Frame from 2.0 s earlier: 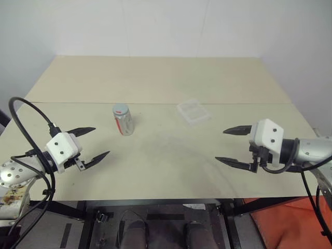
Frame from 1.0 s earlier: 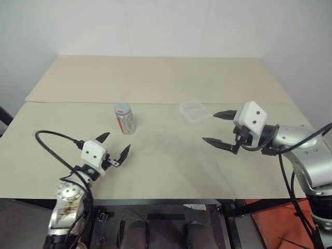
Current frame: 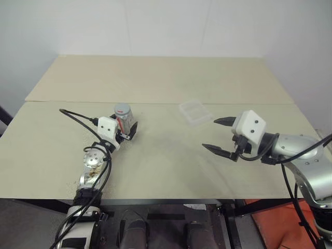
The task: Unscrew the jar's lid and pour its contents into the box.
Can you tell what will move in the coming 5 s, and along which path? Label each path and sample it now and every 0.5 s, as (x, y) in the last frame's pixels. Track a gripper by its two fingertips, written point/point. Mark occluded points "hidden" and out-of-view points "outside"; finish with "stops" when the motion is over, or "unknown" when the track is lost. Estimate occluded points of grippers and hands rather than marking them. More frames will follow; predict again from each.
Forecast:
silver jar with red stripe: (126, 121) (124, 121) (125, 121) (125, 123) (139, 125) (154, 127) (160, 127) stops
gray lid with red mark: (122, 108) (121, 109) (123, 109) (123, 111) (138, 112) (154, 113) (159, 113) (159, 113) stops
left gripper: (116, 113)/(137, 121) (117, 114)/(134, 117) (117, 114)/(133, 117) (117, 116)/(132, 119) (133, 118)/(148, 122) (148, 119)/(163, 126) (154, 120)/(169, 128) (154, 120)/(169, 128) stops
right gripper: (213, 121)/(202, 144) (213, 121)/(201, 144) (212, 119)/(199, 141) (204, 121)/(192, 143) (187, 113)/(173, 132) (170, 105)/(153, 122) (162, 103)/(146, 118) (159, 104)/(145, 118) (160, 103)/(143, 119) (160, 104)/(143, 119) (158, 105)/(145, 117)

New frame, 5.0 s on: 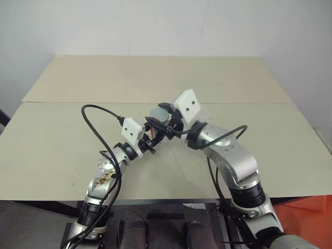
silver jar with red stripe: (159, 129) (162, 138) (167, 143) (167, 141) (163, 134) (160, 128) (163, 133) (166, 137) (169, 141) stops
gray lid with red mark: (159, 116) (162, 126) (168, 131) (167, 129) (163, 121) (160, 115) (163, 120) (167, 125) (171, 130) (171, 130) (169, 129)
left gripper: (154, 122)/(169, 130) (158, 129)/(171, 141) (164, 133)/(177, 146) (163, 130)/(176, 143) (158, 125)/(171, 137) (154, 121)/(168, 131) (158, 124)/(172, 136) (162, 128)/(176, 141) (166, 131)/(181, 145) (166, 132)/(180, 145) (164, 130)/(178, 143)
right gripper: (158, 105)/(145, 117) (154, 116)/(149, 134) (154, 125)/(161, 145) (164, 111)/(172, 139) (163, 104)/(157, 128) (161, 101)/(144, 121) (160, 108)/(150, 128) (160, 115)/(156, 136) (159, 122)/(164, 144) (157, 125)/(165, 146) (174, 109)/(178, 139)

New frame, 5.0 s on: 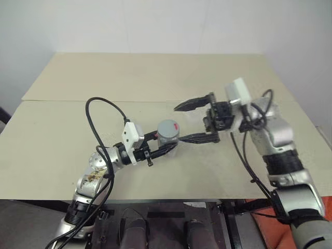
silver jar with red stripe: (168, 140) (164, 133) (164, 133) (161, 132) (154, 131) (154, 131) (164, 135) (164, 135) (161, 132) stops
gray lid with red mark: (169, 129) (165, 121) (165, 121) (161, 120) (154, 119) (154, 120) (165, 124) (165, 125) (161, 121) stops
left gripper: (164, 130)/(178, 143) (158, 125)/(172, 136) (158, 125)/(172, 136) (155, 123)/(169, 134) (149, 122)/(164, 131) (149, 122)/(163, 132) (158, 127)/(171, 138) (158, 128)/(172, 139) (156, 123)/(169, 135) stops
right gripper: (174, 109)/(178, 139) (162, 101)/(147, 122) (163, 102)/(146, 121) (168, 104)/(151, 122) (174, 106)/(157, 123) (173, 108)/(157, 127) (164, 104)/(147, 124) (167, 107)/(150, 127) (172, 111)/(157, 131) (182, 111)/(165, 129) (179, 117)/(165, 137)

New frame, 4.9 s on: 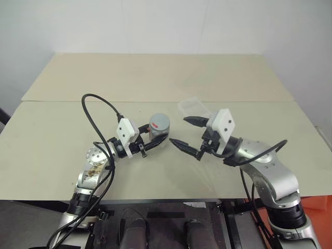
silver jar with red stripe: (159, 133) (162, 136) (162, 136) (163, 135) (164, 136) (161, 133) (157, 128) (155, 125) (168, 102) (179, 86) (187, 88)
gray lid with red mark: (160, 122) (162, 126) (163, 126) (164, 124) (166, 122) (202, 133) (217, 149) (218, 158) (220, 161) stops
left gripper: (155, 123)/(169, 134) (157, 128)/(170, 140) (158, 127)/(171, 139) (158, 126)/(172, 138) (160, 128)/(173, 139) (156, 124)/(170, 135) (153, 119)/(167, 129) (150, 117)/(164, 126) (163, 98)/(175, 100) (178, 86)/(187, 80) (185, 88)/(196, 85)
right gripper: (183, 119)/(169, 139) (163, 108)/(149, 130) (161, 113)/(147, 134) (162, 113)/(150, 129) (164, 112)/(153, 125) (200, 125)/(189, 135) (218, 138)/(204, 145) (223, 136)/(207, 144) (231, 125)/(211, 133) stops

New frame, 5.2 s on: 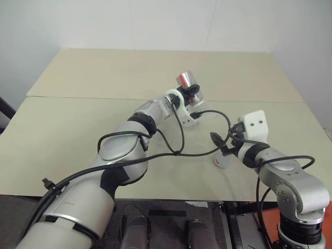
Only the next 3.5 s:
silver jar with red stripe: (190, 89) (177, 88) (166, 99) (161, 113) stops
left gripper: (188, 89)/(200, 87) (173, 81)/(186, 89) (160, 94)/(174, 98) (153, 109)/(168, 113) (139, 115)/(157, 124) (110, 127)/(125, 144) (109, 135)/(124, 153) (109, 143)/(124, 162)
right gripper: (231, 126)/(210, 132) (232, 127)/(211, 134) (223, 127)/(203, 134) (219, 127)/(200, 135) (221, 129)/(202, 138) (226, 130)/(210, 147) (229, 134)/(216, 153) (233, 137)/(222, 160)

